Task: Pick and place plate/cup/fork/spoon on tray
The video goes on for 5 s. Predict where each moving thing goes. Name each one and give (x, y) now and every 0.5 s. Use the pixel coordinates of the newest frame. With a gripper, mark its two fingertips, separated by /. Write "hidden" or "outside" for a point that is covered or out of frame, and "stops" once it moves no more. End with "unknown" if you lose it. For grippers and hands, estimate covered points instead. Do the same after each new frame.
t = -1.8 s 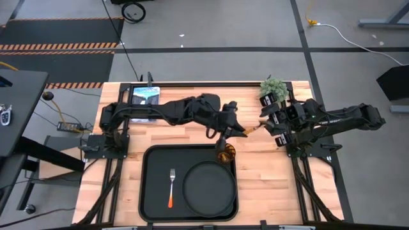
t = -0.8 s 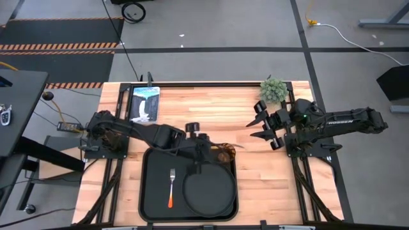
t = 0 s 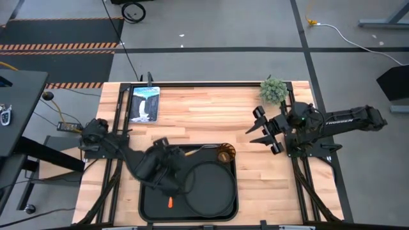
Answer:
spoon with yellow-orange handle: (197, 150) (183, 162) (176, 166) (169, 171) (161, 170) (162, 170) (164, 178) (161, 181) stops
left gripper: (185, 153)/(187, 156) (174, 171)/(177, 174) (168, 176)/(171, 179) (162, 182)/(165, 184) (155, 182)/(158, 184) (157, 183)/(160, 185) (160, 190)/(163, 192) (156, 193)/(159, 194) (153, 195)/(157, 196) (155, 194)/(160, 195) (156, 194)/(162, 196)
right gripper: (245, 134)/(249, 142) (243, 143)/(247, 151) (241, 145)/(246, 153) (240, 147)/(244, 155) stops

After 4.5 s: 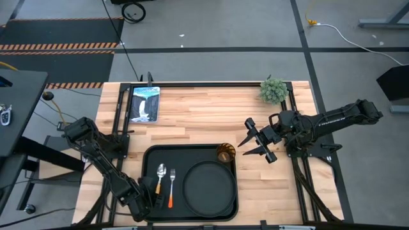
left gripper: (155, 194)/(160, 195) (156, 194)/(162, 196) (157, 194)/(164, 197) (157, 195)/(165, 197) (158, 192)/(166, 196) (171, 184)/(177, 191) (189, 162)/(191, 171) (189, 139)/(191, 147) (181, 124)/(183, 128) (170, 121)/(171, 122) (163, 121)/(164, 122)
right gripper: (237, 146)/(242, 155) (238, 146)/(242, 154) (238, 146)/(243, 154) (238, 146)/(243, 154) (239, 145)/(244, 153) (243, 142)/(247, 150) (249, 138)/(252, 146) (252, 137)/(255, 145) stops

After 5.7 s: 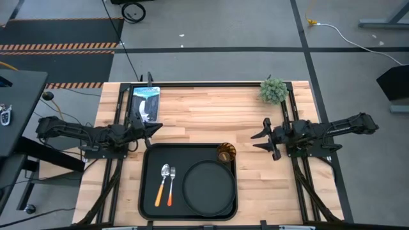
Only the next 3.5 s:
left gripper: (162, 124)/(163, 125) (161, 123)/(161, 124) (157, 131)/(157, 133) stops

